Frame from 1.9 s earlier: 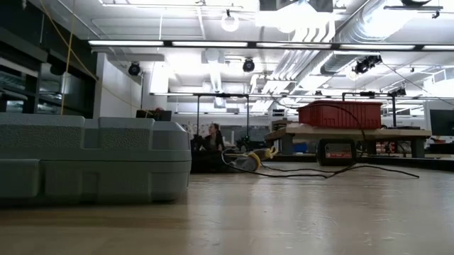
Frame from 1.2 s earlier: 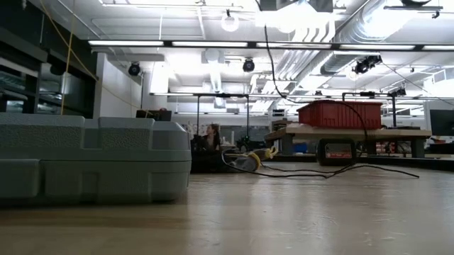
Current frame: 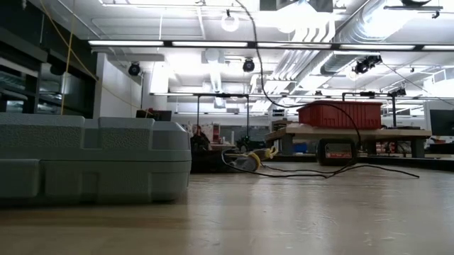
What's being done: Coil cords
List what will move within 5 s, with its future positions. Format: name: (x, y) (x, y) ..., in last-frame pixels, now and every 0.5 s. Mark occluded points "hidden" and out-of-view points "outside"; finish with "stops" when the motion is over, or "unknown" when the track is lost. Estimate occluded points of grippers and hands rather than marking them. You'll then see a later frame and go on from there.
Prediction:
black cord: (359, 137) (339, 138) (319, 139) (299, 140) (299, 140) (299, 140) (298, 141) (298, 141) (311, 138) (318, 135) (314, 135)

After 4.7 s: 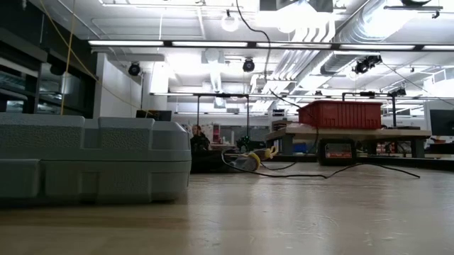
black cord: (317, 135) (312, 135) (308, 135) (303, 135) (302, 135) (254, 138) (253, 138) (253, 138) (252, 138) (250, 137) (255, 138)

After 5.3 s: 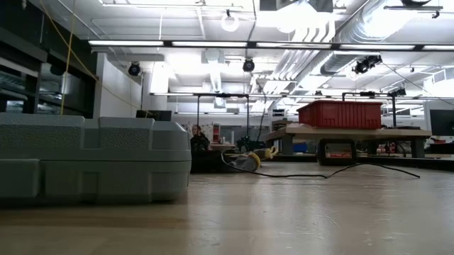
black cord: (258, 138) (251, 138) (243, 138) (246, 137) (245, 138) (250, 137) (250, 137) (239, 138) stops

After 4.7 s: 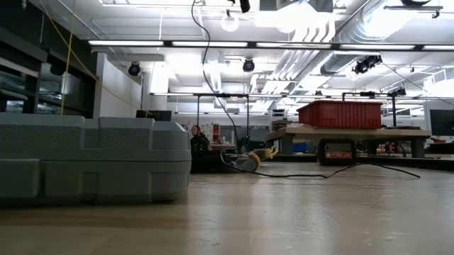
black cord: (237, 138) (238, 138) (236, 138) (231, 138) (226, 138) (227, 137) (226, 136) (223, 135) (220, 135) (228, 137) (220, 134)

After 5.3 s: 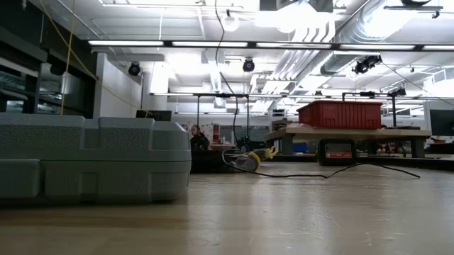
black cord: (236, 137) (231, 137) (233, 137) (228, 136) (217, 134) (210, 133) (202, 134) (191, 134) (189, 135) (192, 135) (215, 133)

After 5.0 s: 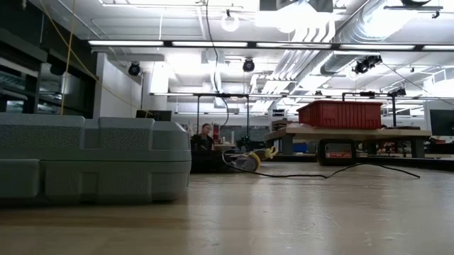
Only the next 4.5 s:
black cord: (215, 133) (202, 134) (204, 134) (206, 135) (205, 135) (204, 135) (200, 134) (196, 133) stops

